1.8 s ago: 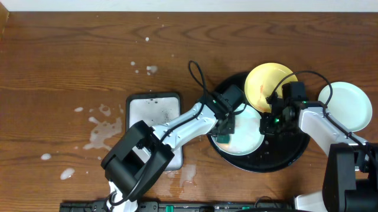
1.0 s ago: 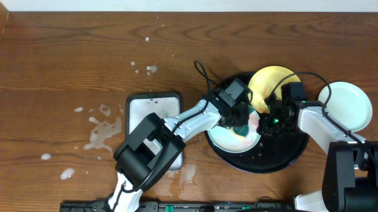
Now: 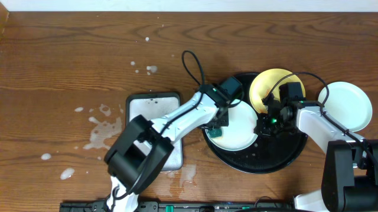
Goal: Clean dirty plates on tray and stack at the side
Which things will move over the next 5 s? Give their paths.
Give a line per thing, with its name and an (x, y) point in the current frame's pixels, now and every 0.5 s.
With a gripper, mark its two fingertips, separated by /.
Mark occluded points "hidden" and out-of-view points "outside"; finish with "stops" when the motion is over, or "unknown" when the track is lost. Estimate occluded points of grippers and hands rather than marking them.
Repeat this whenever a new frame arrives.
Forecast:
green and yellow sponge: (216, 127) (175, 117) (161, 125) (150, 132) stops
pale green plate: (232, 125) (239, 128) (247, 122) (254, 115) (252, 105) (252, 104) (253, 103) (272, 103) (303, 104) (335, 105) (347, 106)
robot's left gripper: (209, 122)/(210, 122) (173, 110)/(174, 110) (140, 119)/(153, 115) (126, 120)/(150, 113) stops
robot's right gripper: (257, 132)/(257, 132) (265, 128)/(265, 128) (281, 116)/(281, 116) (275, 112)/(275, 112) (273, 105)/(273, 105) (273, 105)/(273, 105) (273, 104)/(273, 104) (272, 104)/(272, 104) (318, 100)/(318, 100) (369, 119)/(369, 119) (323, 79)/(334, 85)

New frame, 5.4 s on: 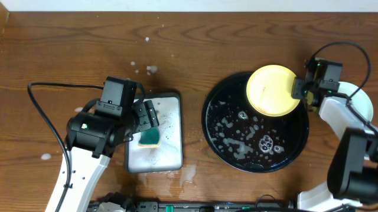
green and yellow sponge: (150, 132) (150, 132) (150, 132) (150, 132) (151, 132) (151, 133) (152, 134) (189, 126) (226, 118) (235, 121) (234, 122)
yellow plate: (274, 90) (264, 96) (244, 122) stops
robot's left gripper: (125, 120)/(150, 112) (125, 120)/(150, 112) (125, 120)/(150, 112) (128, 123)/(153, 116) (145, 131)/(152, 129) (144, 129)/(161, 125) (150, 131)/(151, 131) (168, 107)/(169, 107) (226, 105)/(227, 105) (242, 122)/(243, 122) (219, 119)/(220, 120)
robot's right gripper: (295, 82)/(309, 83) (297, 92)/(297, 92) (271, 119)/(271, 119) (265, 118)/(276, 117) (262, 123)/(272, 122) (263, 123)/(271, 122) (266, 123)/(276, 123) (269, 118)/(277, 119) (268, 124)/(269, 124) stops

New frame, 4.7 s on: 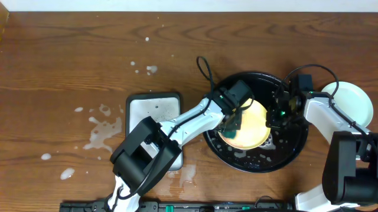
green and yellow sponge: (232, 125) (236, 120) (248, 125) (233, 131) (206, 120) (163, 120) (161, 126) (158, 132) (157, 137) stops
yellow plate: (244, 123) (242, 123) (243, 124) (242, 123) (241, 122) (242, 121) (245, 115) (248, 109) (250, 105) stops
robot's left gripper: (228, 124)/(229, 124) (232, 117)/(233, 117) (246, 125)/(247, 125) (226, 128)/(227, 128) (204, 110)/(205, 110) (154, 122)/(156, 121) (142, 128)/(160, 123) (131, 129)/(156, 121) stops
robot's right gripper: (268, 124)/(268, 124) (267, 125)/(267, 125) (267, 125)/(267, 125) (267, 125)/(267, 125) (263, 122)/(269, 123) (271, 120)/(271, 120) (281, 113)/(281, 113) (270, 109)/(270, 109) stops

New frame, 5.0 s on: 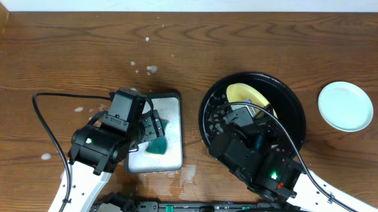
yellow plate: (252, 104) (249, 100) (282, 95) (328, 102) (346, 105) stops
robot's right gripper: (269, 106)/(269, 106) (269, 102)/(269, 102) (312, 92)/(312, 92) (371, 114)/(371, 114) (339, 77)/(348, 87) (238, 112)/(261, 99) (246, 115)/(276, 99) (270, 130)/(304, 121) (266, 125)/(299, 117) stops

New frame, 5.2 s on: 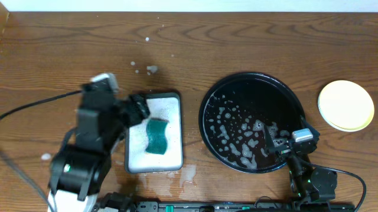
robot's left gripper: (116, 103)/(141, 93) (92, 109)/(120, 106) (97, 118)/(124, 115) (102, 120)/(127, 117) stops

